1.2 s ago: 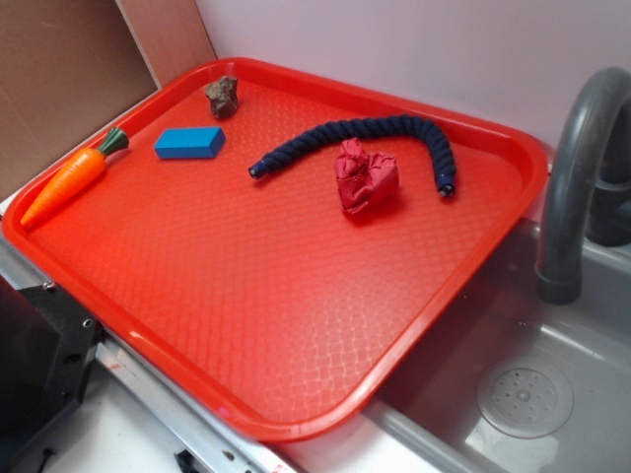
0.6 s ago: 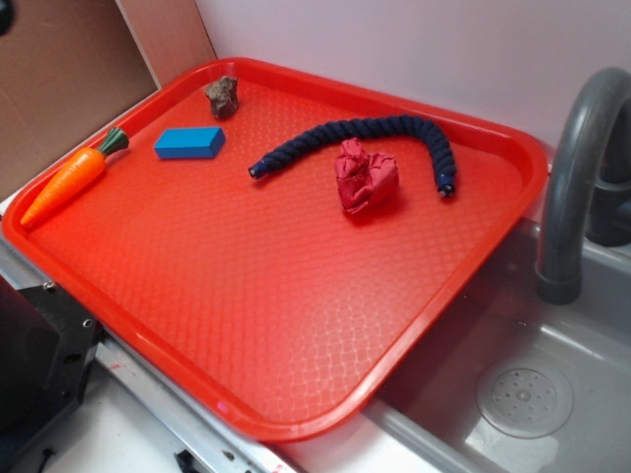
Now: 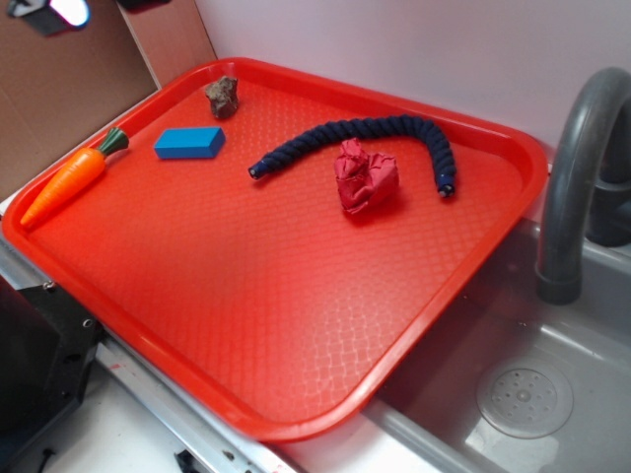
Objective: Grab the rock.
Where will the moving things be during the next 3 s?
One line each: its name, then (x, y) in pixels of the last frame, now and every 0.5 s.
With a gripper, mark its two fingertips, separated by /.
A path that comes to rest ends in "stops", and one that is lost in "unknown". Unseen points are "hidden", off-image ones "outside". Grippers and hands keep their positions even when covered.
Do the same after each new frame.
brown rock: (223, 98) (223, 98) (223, 98) (224, 97) (211, 77) (168, 31) (142, 3)
robot's right gripper: (96, 22)/(163, 1) (168, 59)/(230, 42) (193, 81)/(252, 70) (203, 95)/(260, 92) (212, 98)/(258, 95) (185, 43)/(237, 36) outside

